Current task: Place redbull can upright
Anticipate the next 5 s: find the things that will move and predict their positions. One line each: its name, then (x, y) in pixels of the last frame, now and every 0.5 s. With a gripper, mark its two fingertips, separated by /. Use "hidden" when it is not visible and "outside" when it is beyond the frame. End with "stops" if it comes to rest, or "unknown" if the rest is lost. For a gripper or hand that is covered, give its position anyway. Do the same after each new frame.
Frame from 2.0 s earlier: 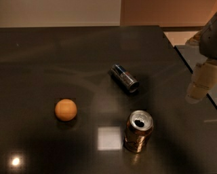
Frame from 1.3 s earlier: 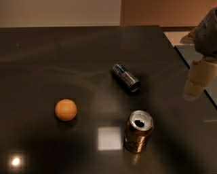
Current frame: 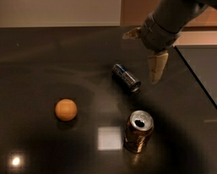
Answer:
blue and silver Red Bull can: (126, 77) (126, 78) (126, 78) (126, 78) (126, 78) (126, 78) (126, 77) (130, 77) (130, 75) (127, 65) (129, 60)
robot gripper: (123, 37)/(153, 83) (111, 43)/(149, 80) (106, 52)/(151, 77) (105, 61)/(153, 74) (106, 68)/(153, 73) (107, 75)/(153, 72) (114, 81)/(149, 74) (122, 81)/(142, 76) (123, 79)/(139, 74) (119, 66)/(136, 65) (121, 57)/(137, 62)

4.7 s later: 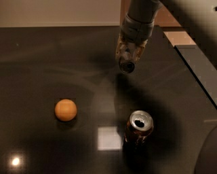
blue and silver Red Bull can: (126, 61) (130, 59) (133, 56) (136, 54) (136, 57) (136, 60) (136, 60) (135, 62) (134, 67) (133, 72) (133, 75)
robot gripper: (117, 60)/(135, 62) (122, 56)/(138, 62) (127, 51)/(140, 62) (132, 47)/(141, 61) (135, 49)/(137, 63) (137, 50)/(136, 63) (138, 51)/(136, 63) (138, 54)/(136, 65) (137, 59)/(135, 71) (136, 65)/(134, 76) (136, 67)/(134, 79)

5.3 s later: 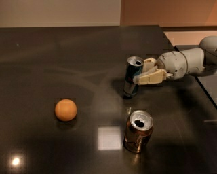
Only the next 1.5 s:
robot gripper: (136, 69)/(134, 80) (135, 70)/(133, 82) (133, 66)/(142, 90) (131, 61)/(150, 98)

